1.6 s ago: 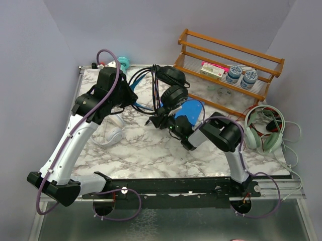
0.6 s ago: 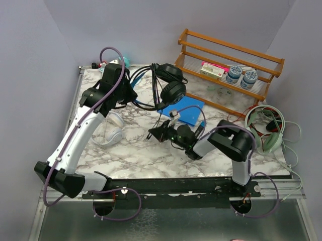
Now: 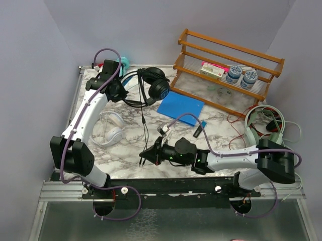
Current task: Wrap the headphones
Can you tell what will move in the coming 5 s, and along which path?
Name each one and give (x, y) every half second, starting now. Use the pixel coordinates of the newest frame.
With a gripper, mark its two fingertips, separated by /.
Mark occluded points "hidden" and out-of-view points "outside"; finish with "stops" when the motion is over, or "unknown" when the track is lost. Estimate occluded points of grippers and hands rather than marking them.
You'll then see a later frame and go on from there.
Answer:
black and blue headphones: (146, 87) (147, 99) (148, 110) (150, 120) (155, 124) (159, 124) (161, 126) (164, 129) (165, 130) stops
robot's left gripper: (123, 97)/(124, 96) (117, 103)/(118, 102) (121, 110)/(122, 110) (126, 115)/(127, 115) (136, 118)/(137, 118) (138, 120)/(139, 120) (141, 121)/(142, 121) (145, 123)/(146, 123) (146, 122)/(147, 122) (145, 124)/(146, 124) (146, 127)/(147, 127)
robot's right gripper: (140, 155)/(140, 155) (139, 136)/(140, 136) (153, 126)/(153, 126) (158, 116)/(158, 116) (155, 108)/(155, 108) (159, 109)/(159, 109) (160, 111)/(160, 111) (153, 111)/(154, 111) (155, 108)/(155, 108) (155, 110)/(155, 108) (160, 117)/(162, 114)

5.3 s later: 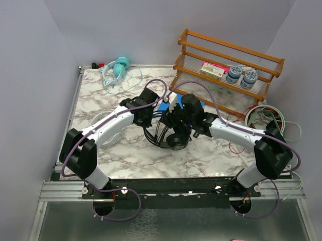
black and blue headphones: (168, 131) (167, 129) (166, 127) (166, 126) (166, 124) (165, 123) (164, 122) (158, 118) (151, 122) (135, 122) (123, 122)
white headphones: (108, 129) (108, 129) (108, 129) (108, 129) (108, 129) (108, 129) (108, 129) (108, 129) (106, 129) (95, 130) (82, 134)
robot's left gripper: (146, 126)/(147, 126) (145, 125)/(146, 125) (145, 124)/(146, 124) (145, 124)/(146, 124) (146, 124)/(147, 124) (145, 122)/(146, 122) (142, 120)/(143, 120) (137, 119)/(138, 119) (130, 129)/(131, 128) (113, 134)/(114, 133) (101, 135)/(102, 134)
robot's right gripper: (160, 121)/(165, 114) (162, 123)/(171, 112) (169, 122)/(180, 110) (158, 117)/(167, 113) (155, 117)/(160, 116) (156, 119)/(158, 119) (153, 116)/(159, 115) (155, 113)/(167, 111) (159, 108)/(172, 104) (167, 108)/(183, 103) (177, 105)/(194, 103)

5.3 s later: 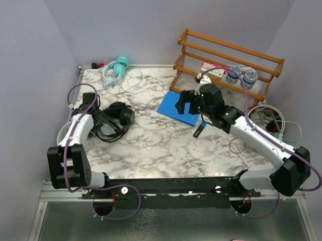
teal cat-ear headphones: (116, 71) (116, 71) (116, 71) (116, 71) (116, 70) (122, 73) (137, 86) (161, 111) (173, 120) (174, 121) (176, 124)
robot's left gripper: (93, 135)/(104, 123) (88, 107)/(101, 94) (100, 88)/(110, 77) (102, 89)/(108, 76) (106, 83)/(109, 75) (110, 84)/(113, 79) (135, 84)/(139, 80) (153, 106)/(157, 104) (160, 118)/(164, 117) stops
robot's right gripper: (176, 105)/(193, 103) (176, 106)/(192, 104) (180, 101)/(196, 99) (179, 99)/(196, 97) (178, 99)/(195, 97) (178, 98)/(195, 95) (181, 96)/(198, 94) (185, 101)/(201, 99) (181, 120)/(189, 117) (179, 117)/(179, 117) (174, 123)/(174, 123)

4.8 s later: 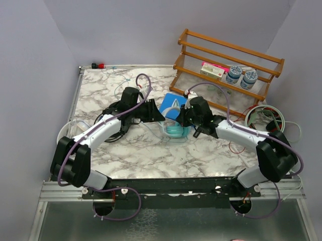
teal cat-ear headphones: (175, 122) (176, 125) (172, 128) (168, 130) (163, 131) (160, 132) (161, 132) (162, 130) (166, 121) stops
robot's left gripper: (161, 119)/(165, 119) (161, 115)/(165, 114) (162, 115)/(165, 115) (149, 122)/(162, 122) (140, 112)/(155, 118) (152, 111)/(163, 121) (151, 121)/(159, 129) (153, 124)/(154, 125) (154, 106)/(155, 107) (153, 110)/(154, 111) (151, 109)/(153, 110)
robot's right gripper: (177, 119)/(177, 119) (172, 127)/(172, 127) (171, 131)/(171, 131) (177, 128)/(180, 127) (176, 123)/(180, 121) (179, 117)/(183, 114) (181, 118)/(184, 115) (181, 118)/(184, 116) (172, 118)/(175, 117) (167, 115)/(167, 115) (171, 118)/(171, 118)

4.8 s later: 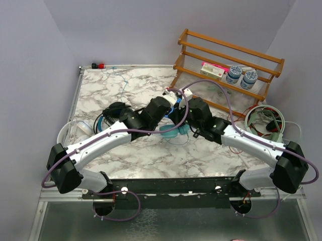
teal cat-ear headphones: (170, 122) (167, 119) (166, 117) (166, 116) (167, 119) (167, 123) (168, 125) (167, 126) (166, 127) (165, 127) (163, 126)
robot's left gripper: (153, 111)/(155, 112) (150, 105)/(151, 106) (148, 105)/(149, 106) (144, 109)/(146, 109) (148, 113)/(150, 113) (149, 114)/(153, 115) (141, 116)/(160, 122) (137, 118)/(153, 120) (142, 112)/(157, 115) (140, 116)/(154, 118) (143, 116)/(151, 118)
robot's right gripper: (169, 116)/(169, 116) (171, 122)/(171, 122) (174, 120)/(176, 119) (177, 119)/(193, 110) (173, 120)/(188, 108) (179, 119)/(186, 113) (181, 123)/(189, 118) (179, 123)/(186, 118) (178, 124)/(185, 119) stops

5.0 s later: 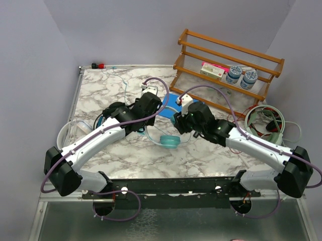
teal cat-ear headphones: (163, 126) (159, 121) (154, 116) (155, 108) (158, 98) (164, 93) (171, 90) (175, 87) (176, 83) (173, 81) (162, 82)
robot's left gripper: (143, 116)/(151, 118) (146, 119)/(148, 120) (136, 115)/(138, 115) (137, 113)/(140, 112) (134, 103)/(137, 102) (146, 95)/(149, 95) (153, 91)/(155, 91) (154, 91)/(156, 91) (154, 91)/(156, 90) (159, 85)/(160, 84) (148, 95)/(150, 93)
robot's right gripper: (176, 124)/(183, 119) (170, 125)/(184, 115) (181, 123)/(197, 117) (183, 124)/(200, 122) (180, 131)/(195, 127) (172, 125)/(185, 115) (160, 113)/(174, 100) (150, 102)/(162, 91) (166, 109)/(168, 107) (171, 126)/(171, 126) (164, 143)/(164, 143)

